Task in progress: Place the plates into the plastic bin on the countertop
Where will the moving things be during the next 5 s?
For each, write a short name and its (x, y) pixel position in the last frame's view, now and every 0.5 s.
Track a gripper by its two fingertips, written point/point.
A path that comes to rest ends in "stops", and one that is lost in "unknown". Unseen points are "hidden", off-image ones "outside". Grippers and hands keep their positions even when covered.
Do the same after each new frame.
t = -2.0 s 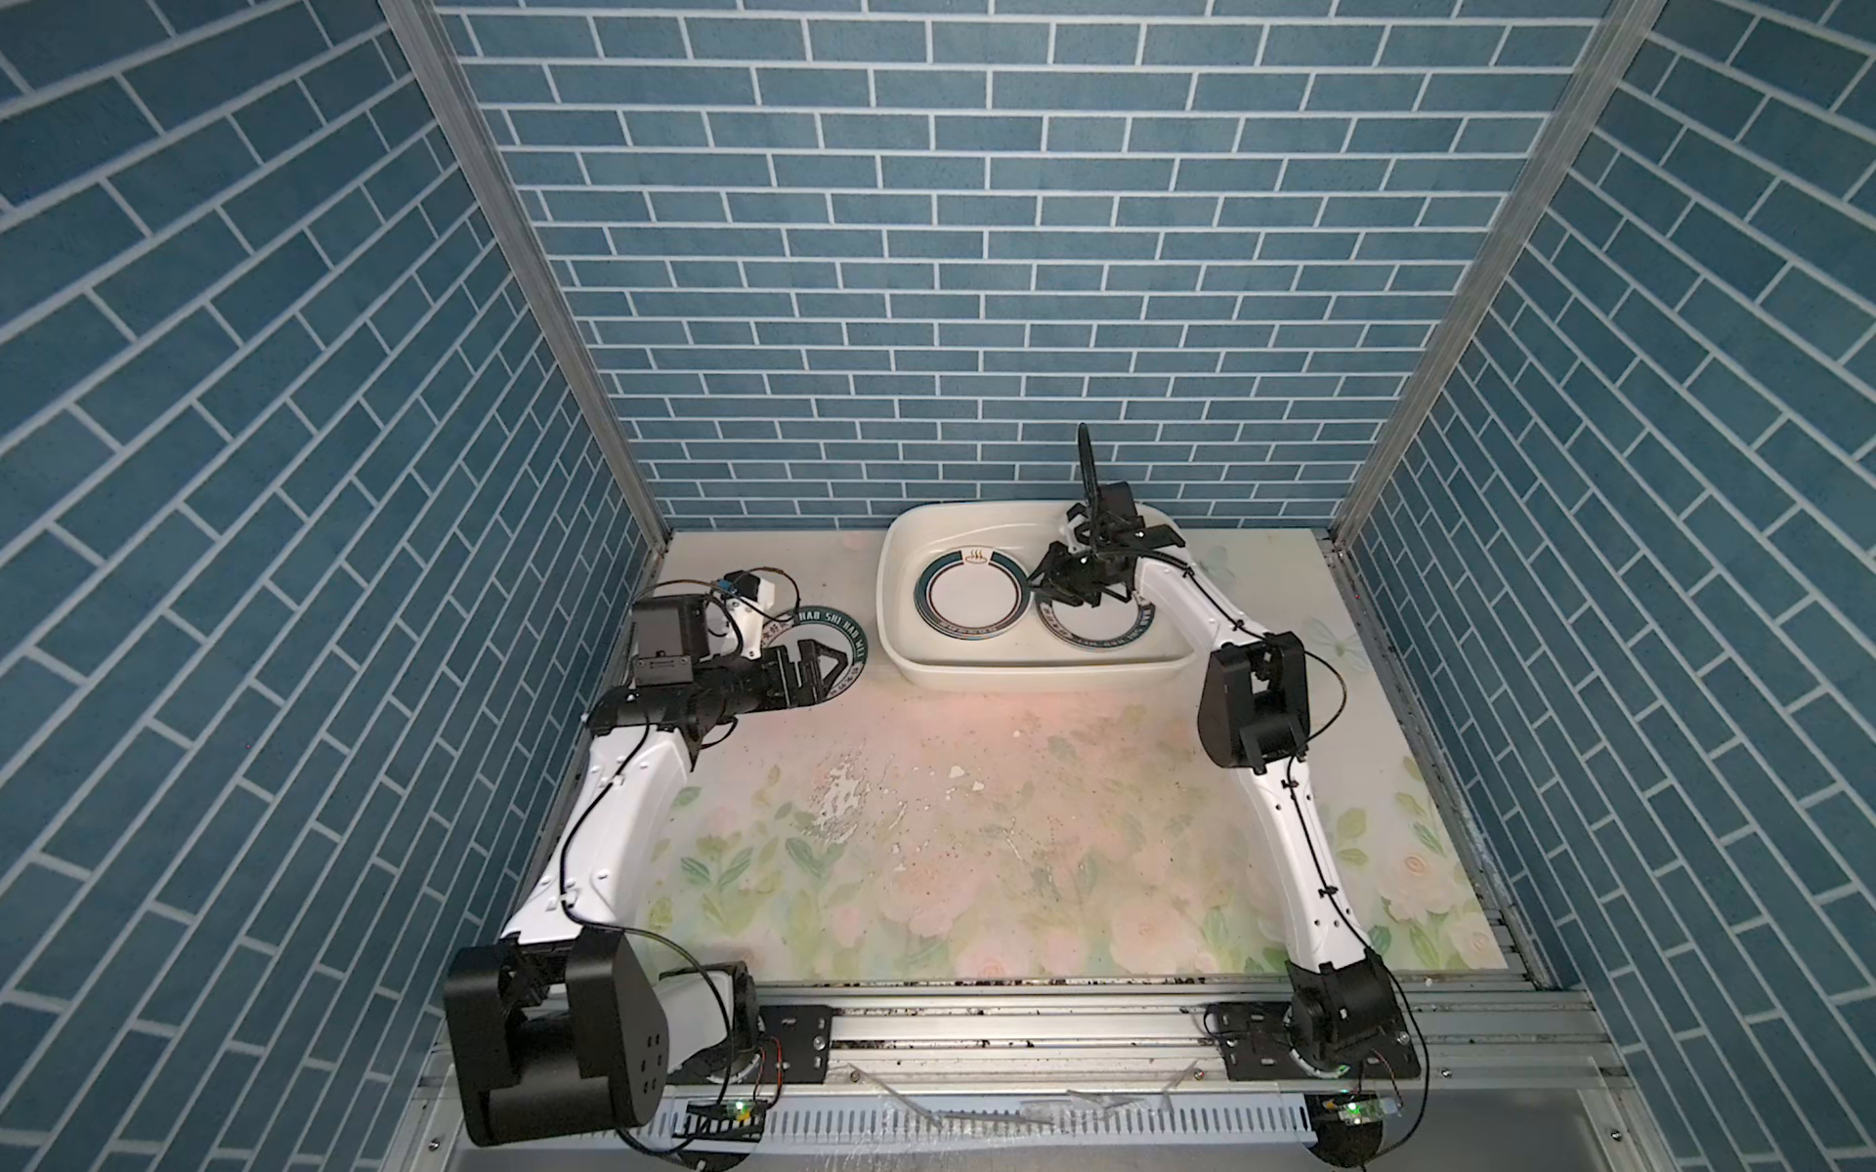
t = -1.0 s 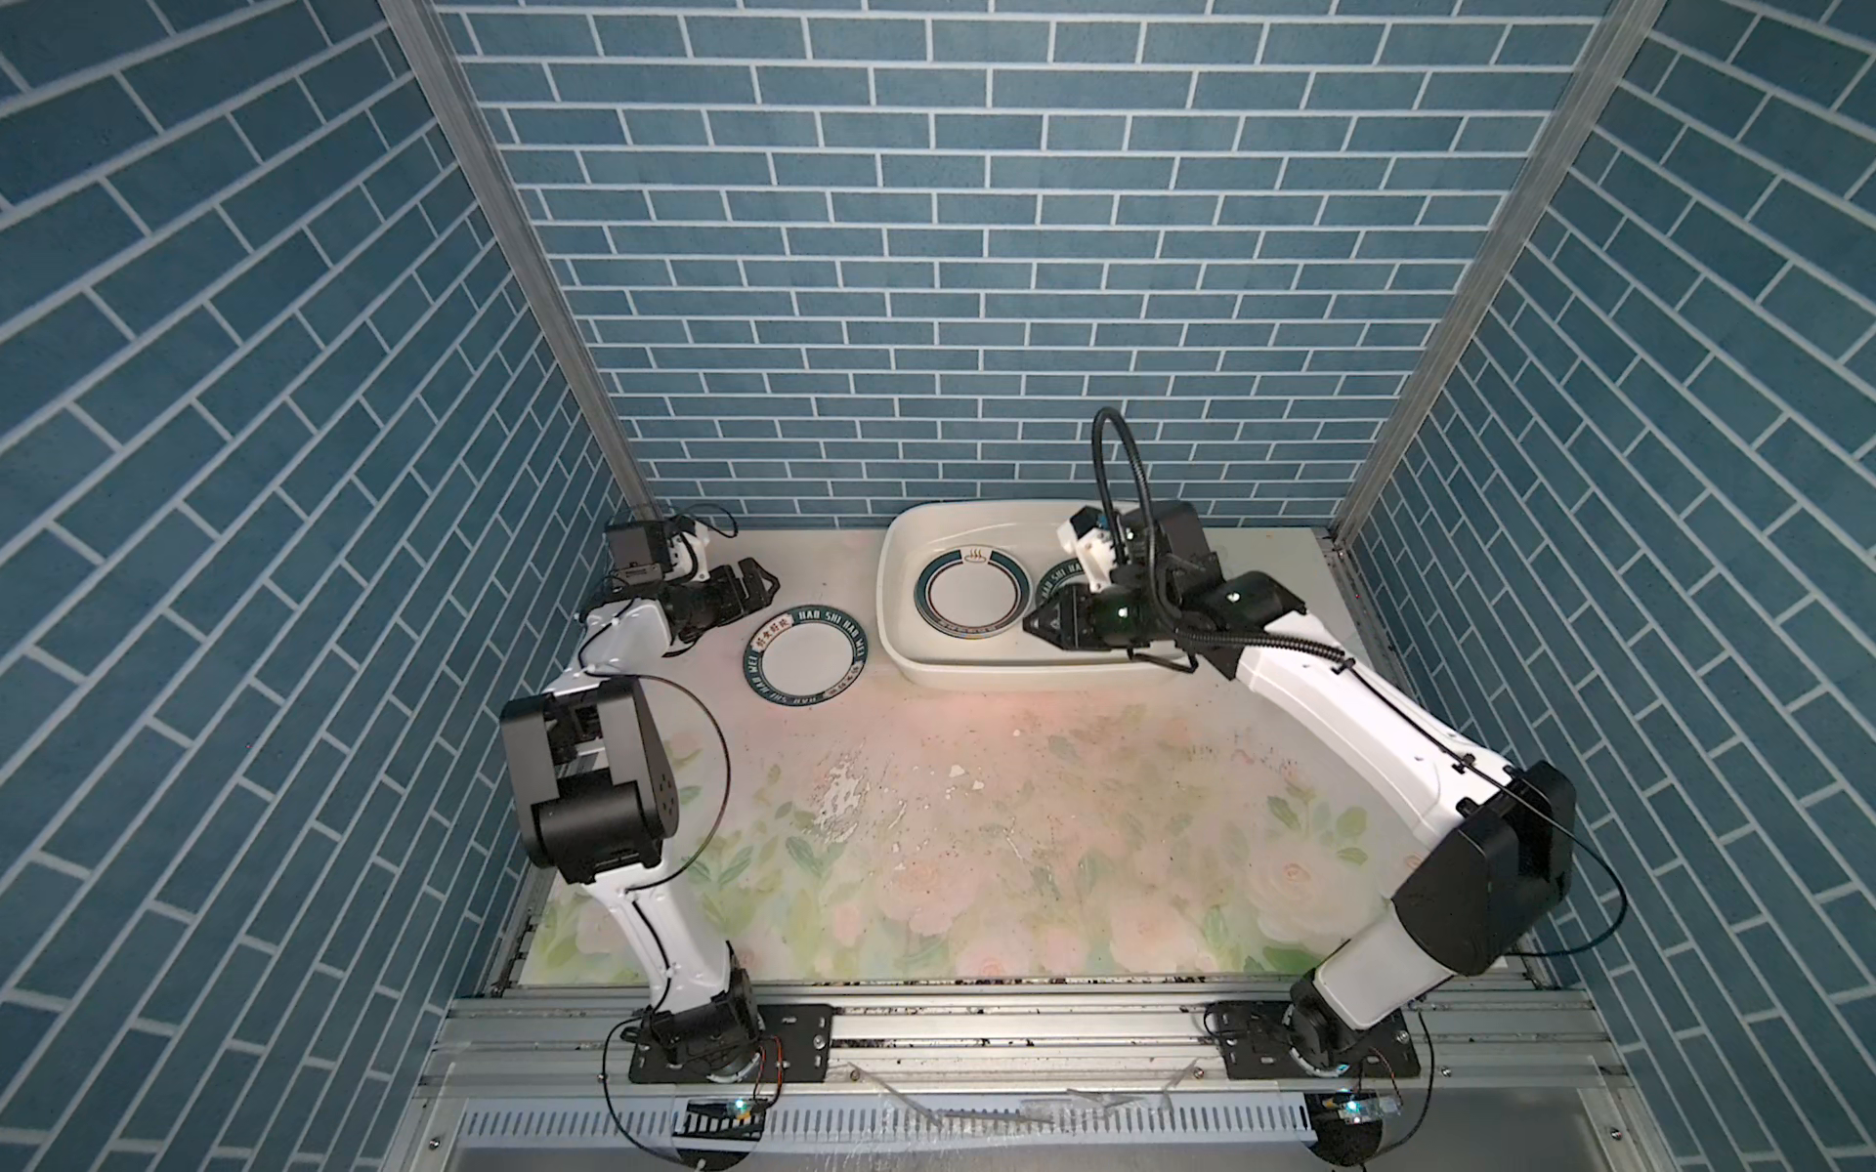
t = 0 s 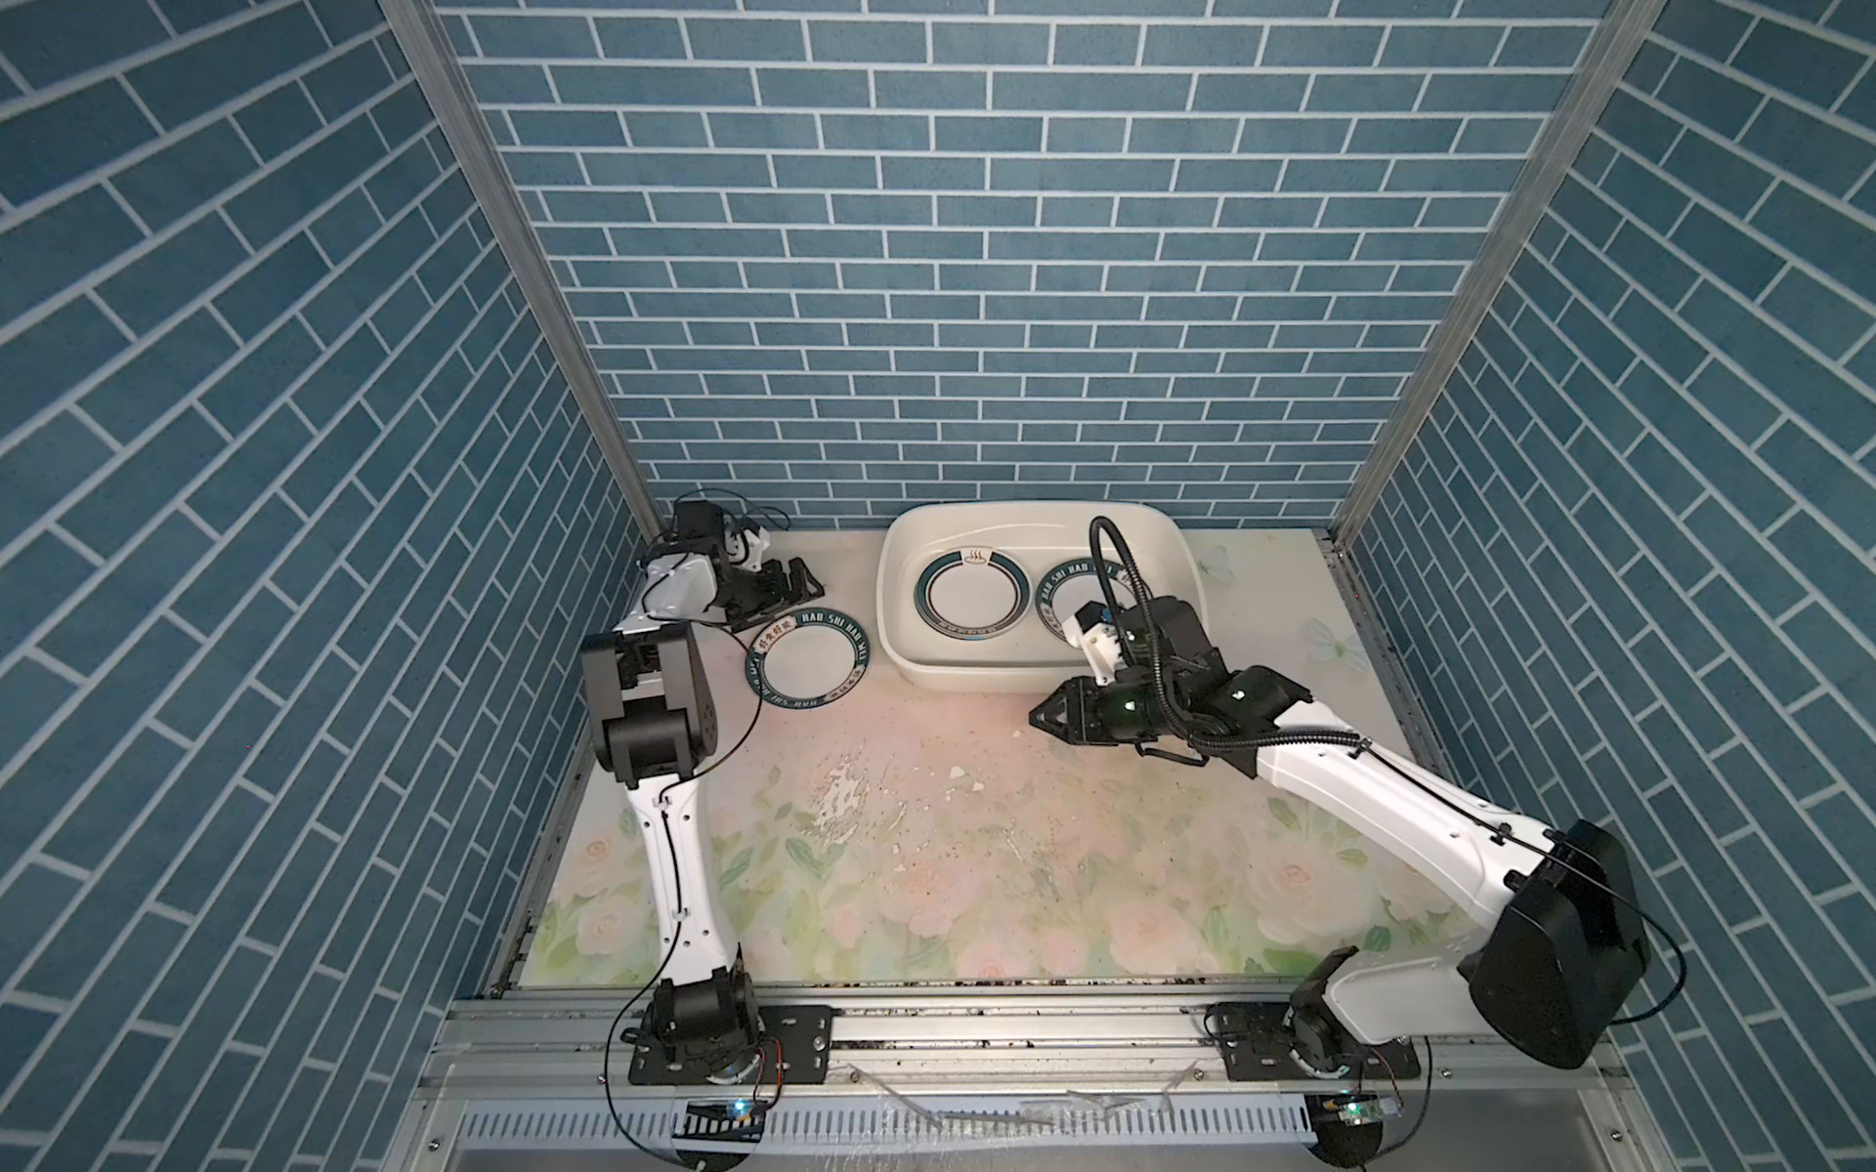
white plate with green lettered rim: (809, 656) (812, 660) (815, 665) (834, 686) (857, 711) (882, 732) (912, 747) stops
left gripper: (824, 592)/(821, 586) (826, 599)/(823, 593) (829, 606)/(826, 600) (840, 638)/(838, 631) (854, 677)/(853, 669) (871, 711)/(871, 702) (893, 739)/(893, 730) (900, 746)/(900, 737) (905, 748)/(905, 740) (909, 751)/(908, 742) (893, 742)/(891, 733)
right gripper: (1029, 715)/(1032, 724) (1029, 718)/(1032, 726) (1029, 720)/(1032, 729) (1010, 729)/(1013, 737) (987, 738)/(990, 747) (973, 746)/(975, 754) stops

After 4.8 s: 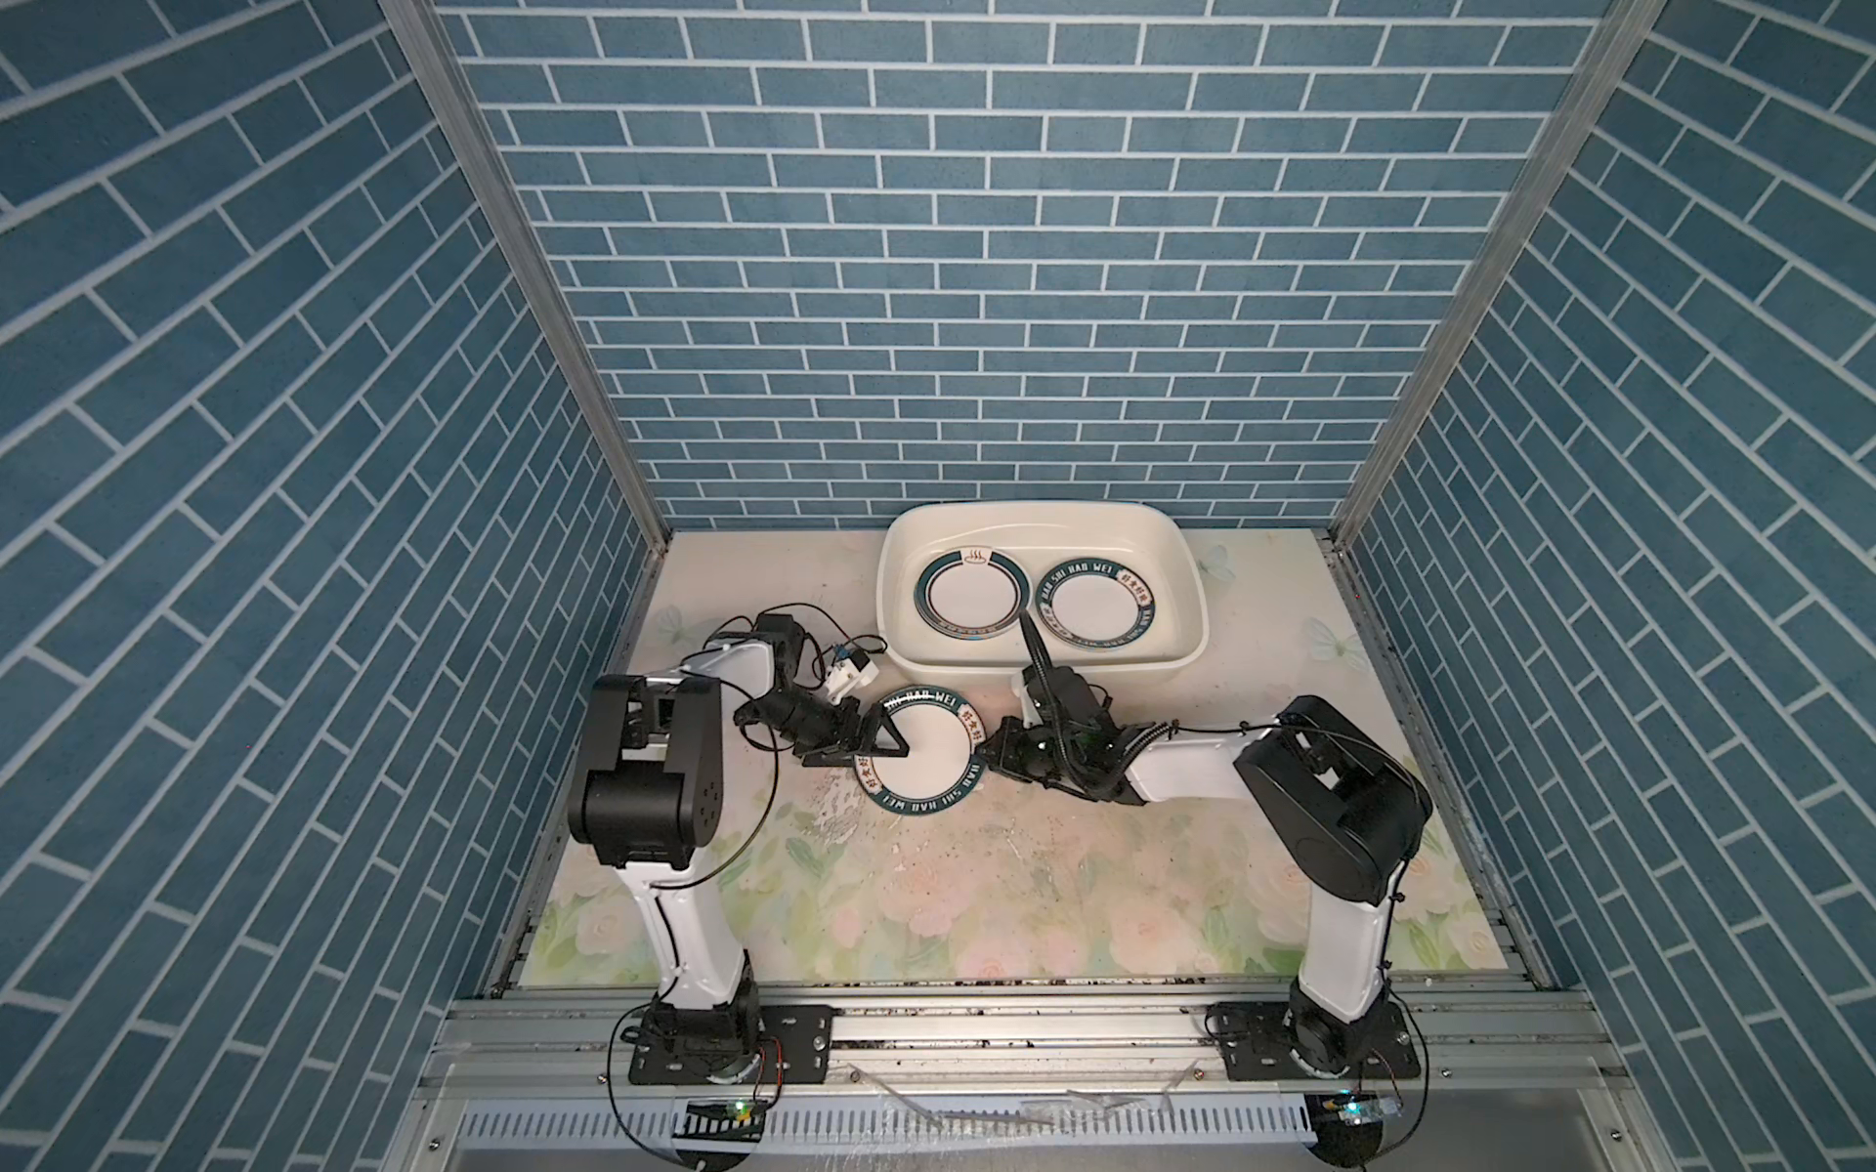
white plate with green lettered rim: (920, 750) (917, 755) (912, 760) (900, 768) (891, 762) (893, 698) (894, 633) (950, 589) (976, 585) stops
left gripper: (909, 753)/(906, 744) (870, 725)/(868, 717) (837, 699)/(837, 691) (830, 680)/(830, 671) (782, 648)/(779, 639) (769, 637)/(766, 629) (756, 627)/(753, 618) (764, 622)/(761, 613) (774, 624)/(771, 615) stops
right gripper: (973, 750)/(976, 762) (970, 753)/(973, 763) (966, 756)/(969, 765) (958, 759)/(961, 768) (954, 745)/(957, 754) (958, 683)/(961, 692) (961, 621)/(964, 630) (1005, 582)/(1008, 591) (1024, 581)/(1026, 588) stops

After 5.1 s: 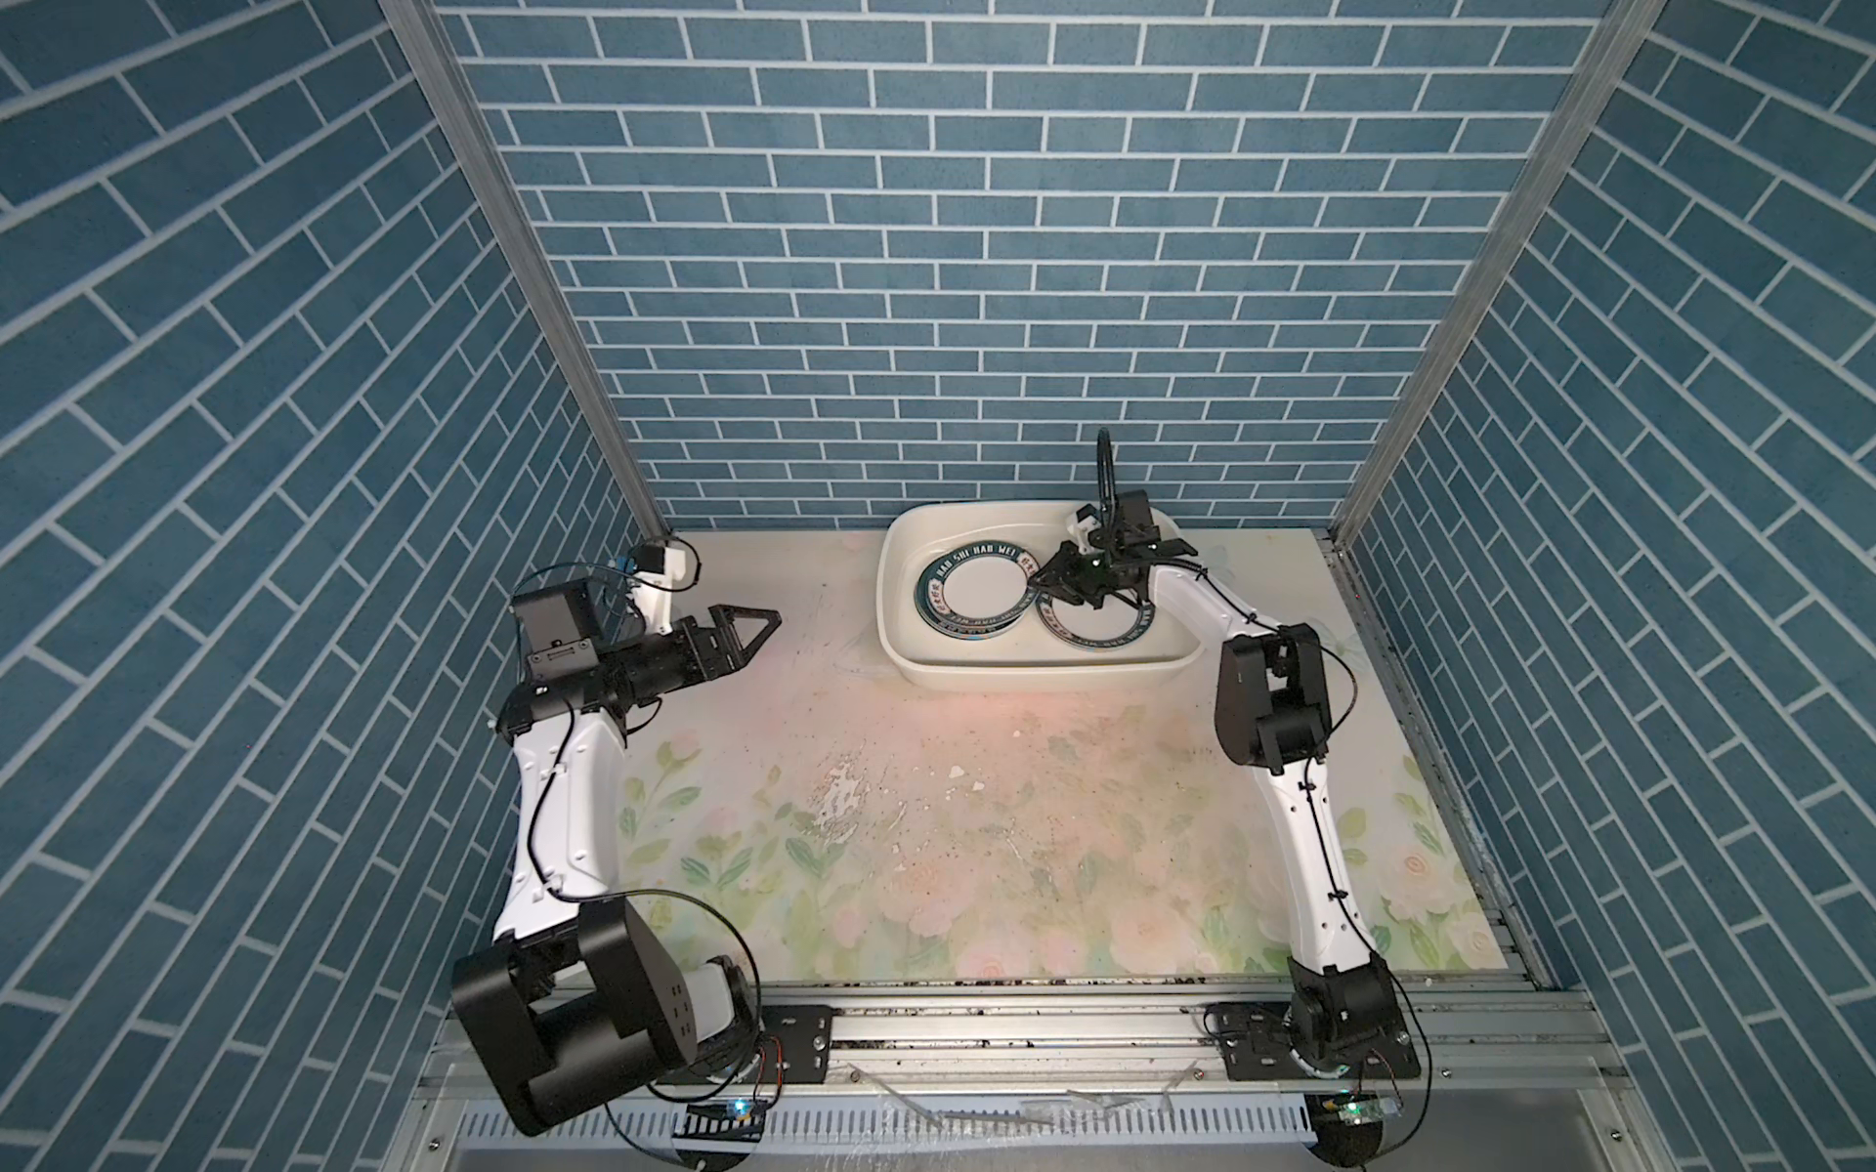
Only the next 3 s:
left gripper: (780, 621)/(777, 609) (784, 621)/(781, 609) (785, 622)/(782, 610) (777, 652)/(776, 633) (766, 728)/(768, 687) (781, 758)/(779, 706) (816, 771)/(815, 710)
right gripper: (1026, 580)/(1029, 589) (1028, 578)/(1034, 592) (1030, 578)/(1037, 590) (1047, 561)/(1058, 577) (1123, 549)/(1138, 578) (1235, 646)/(1233, 686) (1274, 706)/(1256, 751)

